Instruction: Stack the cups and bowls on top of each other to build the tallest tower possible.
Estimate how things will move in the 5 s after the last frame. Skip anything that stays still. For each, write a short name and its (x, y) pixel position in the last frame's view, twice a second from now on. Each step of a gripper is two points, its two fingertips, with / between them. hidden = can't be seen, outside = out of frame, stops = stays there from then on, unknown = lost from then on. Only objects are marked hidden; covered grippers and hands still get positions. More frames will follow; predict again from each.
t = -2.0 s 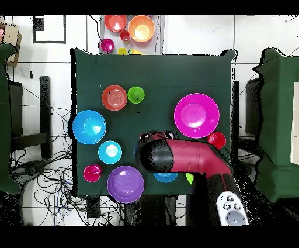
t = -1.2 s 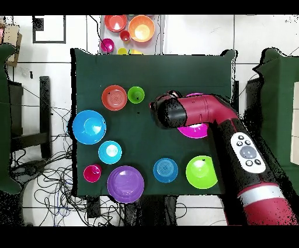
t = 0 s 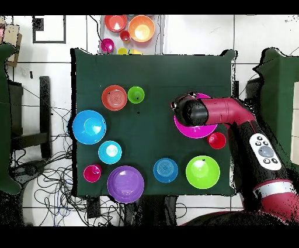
large magenta bowl: (197, 116) (197, 116) (197, 116) (197, 116) (197, 116) (197, 116) (200, 116) (194, 117) (204, 116) stops
red cup: (217, 141) (217, 141) (217, 141) (217, 141) (217, 141) (217, 141) (217, 141) (217, 141) (219, 146) (224, 152) (225, 153)
gripper: (179, 101)/(187, 96) (179, 114)/(187, 110) (174, 119)/(183, 115) (167, 117)/(175, 113) (165, 120)/(173, 115) (173, 121)/(180, 117) (177, 118)/(185, 114) (173, 115)/(181, 112) (177, 116)/(185, 112) (186, 115)/(194, 111) (187, 114)/(195, 110)

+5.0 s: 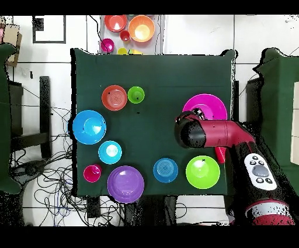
large magenta bowl: (205, 116) (203, 116) (201, 116) (202, 117) (202, 117) (202, 117) (202, 117) (194, 117) (190, 118) (197, 122) (202, 128)
gripper: (187, 114)/(195, 110) (185, 118)/(193, 115) (183, 119)/(191, 115) (187, 117)/(195, 113) (185, 120)/(193, 117) (178, 124)/(186, 120) (175, 124)/(183, 120) (167, 121)/(174, 117) (165, 119)/(173, 115) (172, 117)/(180, 113) (180, 119)/(187, 115)

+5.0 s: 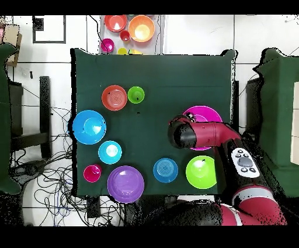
large magenta bowl: (202, 128) (206, 117) (199, 119) (164, 127) (155, 127) (154, 129) stops
gripper: (180, 119)/(187, 115) (186, 118)/(187, 118) (176, 121)/(176, 121) (142, 127)/(142, 127) (135, 128)/(135, 128) (131, 129)/(140, 127) (129, 127)/(138, 125) (116, 129)/(125, 126) (94, 138)/(103, 135) (80, 156)/(89, 152) (94, 156)/(102, 153)

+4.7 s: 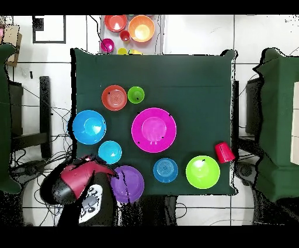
dark pink cup: hidden hidden (93, 173) (93, 173) (93, 173) (93, 173) (93, 174) (93, 177) (93, 169) (98, 160) hidden
gripper: (83, 157)/(91, 154) (96, 157)/(105, 155) (96, 163)/(105, 160) (96, 167)/(105, 164) (95, 172)/(103, 169) (96, 178)/(104, 175) (98, 180)/(106, 177) (102, 178)/(102, 178) (101, 173)/(101, 173) (108, 164)/(108, 164) (130, 161)/(130, 161)

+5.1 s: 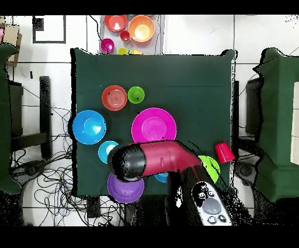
dark pink cup: hidden (132, 146) (135, 131) (140, 123) (149, 125) (158, 128) (159, 132) (155, 131) (151, 127) hidden hidden
gripper: (130, 161)/(130, 161) (145, 145)/(145, 145) (147, 129)/(147, 129) (150, 119)/(150, 119) (157, 123)/(157, 123) (166, 126)/(166, 126) (168, 132)/(168, 132) (164, 131)/(164, 131) (152, 131)/(161, 127) (151, 134)/(160, 130) (145, 140)/(154, 136)

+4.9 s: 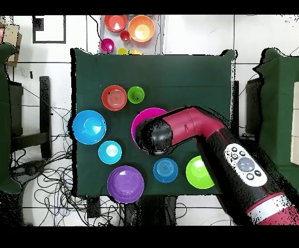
gripper: (147, 140)/(156, 136) (127, 147)/(135, 141) (117, 157)/(124, 151) (124, 162)/(131, 157) (129, 171)/(137, 166) (133, 179)/(139, 173) (134, 181)/(141, 175) (135, 180)/(142, 174) (135, 180)/(142, 174) (133, 179)/(140, 174) (135, 176)/(135, 176)

